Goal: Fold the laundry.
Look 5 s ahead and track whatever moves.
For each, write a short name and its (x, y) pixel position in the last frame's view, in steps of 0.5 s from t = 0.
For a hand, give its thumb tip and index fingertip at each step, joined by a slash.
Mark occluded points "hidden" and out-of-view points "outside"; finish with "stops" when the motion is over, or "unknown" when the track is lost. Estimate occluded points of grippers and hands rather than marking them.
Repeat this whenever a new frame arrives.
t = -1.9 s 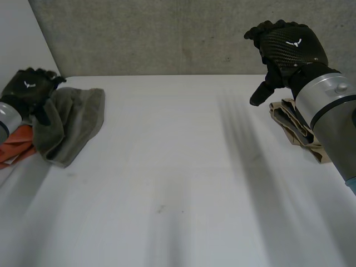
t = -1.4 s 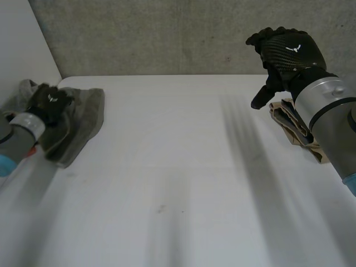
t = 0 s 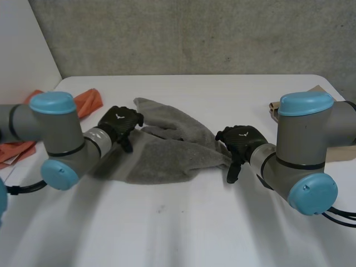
gray towel: (160, 147) (165, 141) (172, 130) (181, 118) (195, 126) (185, 96) (186, 142) (186, 155) (186, 155) (174, 137) (171, 124)
left robot hand: (130, 150)/(141, 124) (137, 131)/(148, 112) (135, 108)/(144, 94) (126, 92)/(132, 82) (125, 99)/(129, 89) (128, 91)/(136, 80) (130, 144)/(138, 115) (133, 159)/(144, 133) (137, 162)/(146, 145) (123, 115)/(132, 97) (127, 88)/(134, 68)
right robot hand: (231, 181)/(217, 139) (237, 176)/(224, 134) (250, 155)/(238, 118) (270, 114)/(260, 91) (278, 99)/(267, 85) (259, 96)/(248, 83) (251, 163)/(237, 146) (251, 184)/(236, 164) (251, 182)/(236, 163) (250, 177)/(241, 141) (245, 177)/(241, 138)

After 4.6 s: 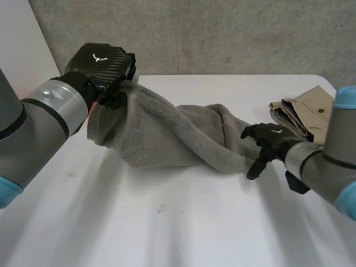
gray towel: (171, 132) (171, 122) (186, 91) (217, 122) (186, 70) (186, 146) (186, 146) (189, 147) (200, 155) (196, 119) (189, 74)
left robot hand: (119, 103)/(129, 85) (129, 85)/(135, 64) (100, 65)/(102, 45) (111, 89)/(116, 78) (108, 70)/(113, 58) (106, 150)/(115, 117) (119, 138)/(128, 112) (121, 146)/(128, 131) (92, 149)/(100, 135) (86, 160)/(97, 142) outside
right robot hand: (250, 176)/(243, 136) (244, 177)/(240, 139) (315, 83)/(309, 68) (291, 80)/(282, 66) (280, 73)/(271, 57) (276, 171)/(264, 152) (280, 175)/(267, 155) (292, 171)/(278, 152) (326, 161)/(306, 143) (335, 150)/(316, 135) outside

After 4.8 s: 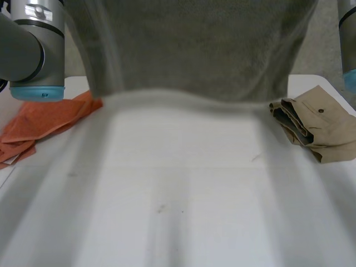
gray towel: (190, 45) (186, 118) (195, 174) (194, 154) (198, 157) (208, 160) (218, 163) (228, 166) (204, 169) (203, 171) (195, 172)
left robot hand: outside (99, 142)/(107, 127) (70, 224)/(86, 203) (103, 136)/(108, 127) (107, 136)/(120, 102) (105, 141)/(118, 103) (103, 147)/(117, 104) (100, 153)/(116, 105) (121, 150)/(137, 99) (150, 173)/(168, 127) (156, 168)/(173, 119)
right robot hand: outside (276, 144)/(264, 129) (333, 211)/(306, 194) (275, 126)/(266, 112) (298, 139)/(284, 96) (278, 135)/(262, 98) (259, 132)/(240, 101) (239, 129)/(219, 103) (210, 162)/(187, 120) (258, 193)/(242, 166) (243, 187)/(228, 152)

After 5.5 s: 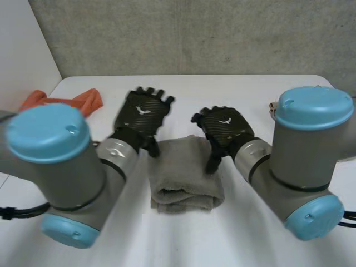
gray towel: (185, 174) (184, 175) (183, 175) (182, 175) (182, 172) (182, 170) (184, 162) (200, 150) (267, 115) (314, 61) (324, 106)
left robot hand: (155, 155)/(171, 99) (158, 152)/(180, 95) (161, 149)/(190, 91) (164, 146)/(197, 87) (164, 144)/(196, 85) (164, 142)/(195, 82) (164, 141)/(195, 79) (164, 139)/(194, 77) (163, 139)/(193, 76) (164, 139)/(194, 76) (157, 139)/(185, 77)
right robot hand: (210, 171)/(194, 120) (204, 189)/(186, 138) (198, 207)/(179, 157) (193, 220)/(173, 171) (192, 213)/(173, 166) (191, 206)/(173, 162) (191, 188)/(175, 153) (206, 165)/(192, 139) (279, 119)/(262, 96) (332, 71)/(319, 41) (336, 131)/(323, 95)

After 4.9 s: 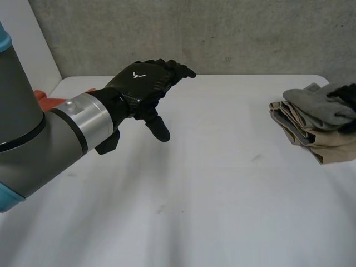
orange towel: (42, 123) (42, 123) (42, 123) (42, 123) (42, 124) (42, 124) (42, 124) (42, 123) (42, 124) (42, 124) (77, 109)
left robot hand: (166, 139)/(194, 75) (124, 139)/(148, 85) (82, 140)/(102, 94) (40, 140)/(56, 104) (38, 137)/(53, 102) (36, 134)/(50, 100) (35, 131)/(47, 101) (37, 122)/(45, 100) (48, 121)/(53, 96) (55, 127)/(61, 108) (95, 95)/(101, 81)
right robot hand: (342, 130)/(328, 95) (314, 136)/(301, 95) (287, 141)/(275, 94) (259, 147)/(248, 93) (260, 146)/(249, 93) (261, 145)/(249, 93) (261, 146)/(249, 94) (260, 150)/(248, 100) (260, 150)/(248, 100) (260, 151)/(248, 102) (270, 140)/(259, 89)

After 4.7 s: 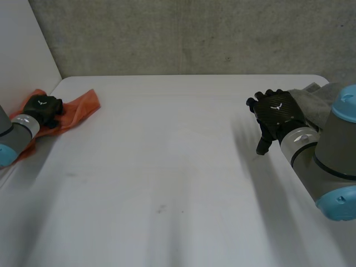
orange towel: (42, 123) (100, 100) (153, 128) (206, 156) (214, 154) (211, 144) (209, 101) (193, 123) (191, 147) (193, 149) (194, 149)
left robot hand: (55, 125)/(60, 113) (122, 75)/(129, 59) (121, 123)/(133, 96) (119, 172)/(137, 133) (113, 152)/(127, 120) (104, 116)/(114, 93) (90, 53)/(95, 39) (85, 97)/(89, 86) (100, 136)/(107, 109) (107, 179)/(117, 157) (120, 176)/(129, 154)
right robot hand: (260, 152)/(248, 102) (276, 132)/(267, 81) (292, 155)/(271, 108) (309, 178)/(276, 136) (311, 158)/(283, 125) (311, 127)/(290, 104) (310, 61)/(300, 46) (286, 132)/(270, 114) (277, 167)/(262, 146) (274, 167)/(260, 145) (273, 173)/(259, 149)

